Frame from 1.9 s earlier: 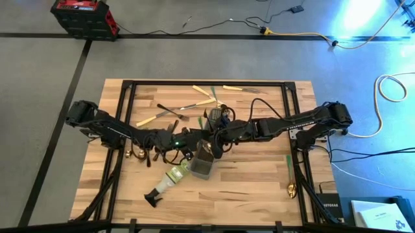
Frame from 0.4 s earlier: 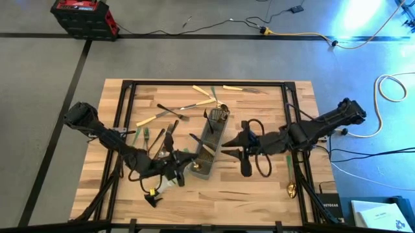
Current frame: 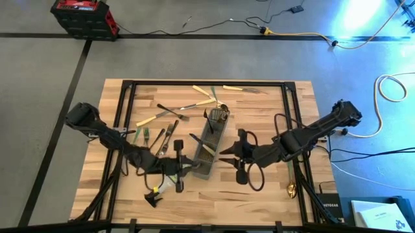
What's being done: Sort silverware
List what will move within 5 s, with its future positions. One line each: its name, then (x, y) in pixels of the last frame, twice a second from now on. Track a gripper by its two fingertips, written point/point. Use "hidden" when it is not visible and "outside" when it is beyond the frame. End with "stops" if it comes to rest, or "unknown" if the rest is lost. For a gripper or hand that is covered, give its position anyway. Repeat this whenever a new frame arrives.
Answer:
small gold spoon with green handle: (195, 163) (201, 161) (202, 162) (202, 162) (202, 163) (202, 166) stops
robot's left gripper: (203, 165)/(203, 165) (208, 163)/(208, 163) (209, 163)/(209, 163) (208, 160)/(208, 160) (208, 162)/(207, 163) (208, 160)/(208, 166) (209, 161)/(208, 168) (200, 164)/(200, 170) (195, 163)/(195, 169) stops
robot's right gripper: (219, 159)/(219, 155) (218, 160)/(219, 156) (218, 160)/(219, 156) (219, 160)/(219, 155) (219, 159)/(219, 155) (219, 159)/(219, 155) (218, 159)/(219, 155) (242, 172)/(243, 168) (282, 177)/(284, 175) (291, 177)/(293, 174) (285, 178)/(287, 176)

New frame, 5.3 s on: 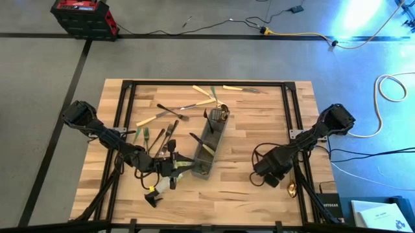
large gold spoon with green handle: (290, 177) (290, 177) (288, 178) (282, 179) (279, 180) (276, 179) (261, 175) (238, 170) (229, 157) (223, 140) (219, 136)
robot's left gripper: (195, 162)/(195, 167) (195, 163)/(195, 167) (195, 163)/(195, 167) (195, 163)/(195, 167) (195, 163)/(195, 167) (195, 163)/(195, 167) (195, 163)/(195, 167) (195, 169)/(194, 173) (199, 166)/(197, 176) (204, 155)/(204, 169) (211, 144)/(214, 157)
robot's right gripper: (283, 177)/(285, 174) (286, 178)/(292, 171) (287, 181)/(293, 174) (276, 181)/(278, 178) (280, 182)/(282, 180) (280, 182)/(281, 181) (253, 180)/(253, 180) (236, 176)/(236, 176) (223, 155)/(223, 155) (220, 144)/(220, 144) (215, 139)/(215, 139)

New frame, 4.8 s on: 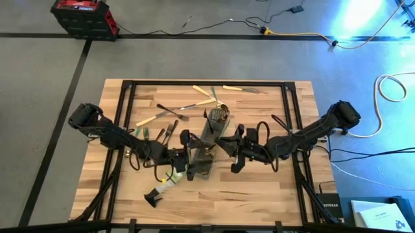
large gold spoon with green handle: (219, 136) (219, 136) (220, 135) (220, 134) (217, 124) (201, 103) (187, 91) (191, 96) (194, 102) (202, 108) (213, 110)
robot's left gripper: (210, 148)/(212, 162) (210, 140)/(213, 154) (211, 142)/(212, 148) (210, 146)/(210, 146) (204, 139)/(204, 139) (195, 114)/(195, 114) (182, 71)/(182, 71) (197, 90)/(197, 90) (191, 106)/(191, 106) (197, 115)/(197, 115) (202, 120)/(202, 120)
robot's right gripper: (215, 139)/(215, 139) (215, 139)/(215, 139) (215, 139)/(215, 139) (214, 140)/(214, 140) (215, 149)/(215, 142) (224, 171)/(224, 161) (226, 174)/(226, 164) stops

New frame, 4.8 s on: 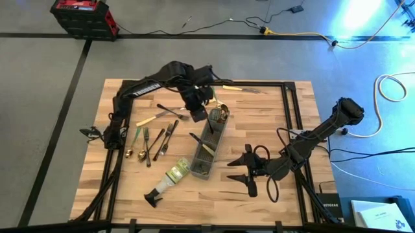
large gold spoon with green handle: (211, 109) (217, 113) (218, 115) stops
robot's left gripper: (201, 119)/(201, 119) (206, 119)/(206, 119) (210, 114)/(211, 116) (211, 105)/(211, 110) (213, 116)/(213, 120) (202, 116)/(202, 120) (200, 115)/(201, 119) (204, 119)/(205, 122) (208, 118)/(208, 122) (214, 119)/(214, 122) (221, 116)/(221, 119)

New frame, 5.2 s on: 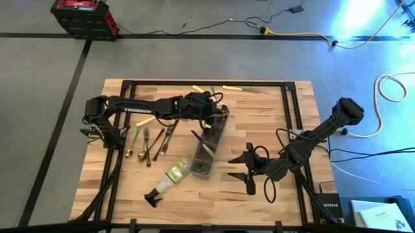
robot's left gripper: (223, 113)/(224, 116) (217, 112)/(217, 116) (203, 118)/(202, 122) (202, 116)/(201, 120) (208, 121)/(208, 125) (214, 124)/(214, 128) (222, 117)/(222, 121) (224, 112)/(224, 117) (197, 101)/(198, 106) (178, 114)/(178, 118) (177, 110)/(177, 114)

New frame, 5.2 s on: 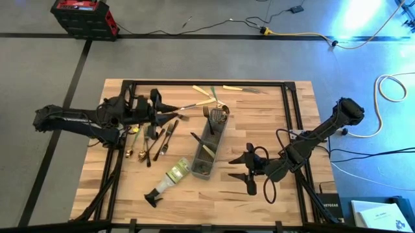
robot's left gripper: (178, 109)/(178, 113) (178, 106)/(178, 109) (179, 107)/(179, 110) (180, 107)/(180, 111) (183, 106)/(183, 110) (187, 99)/(187, 103) stops
robot's right gripper: (228, 174)/(228, 164) (228, 174)/(228, 164) (228, 174)/(228, 164) (228, 174)/(228, 164) (223, 163)/(224, 153) (243, 103)/(248, 95) (241, 92)/(243, 85) (236, 90)/(237, 85) (239, 93)/(240, 88) (237, 92)/(237, 89) (237, 91)/(237, 91)

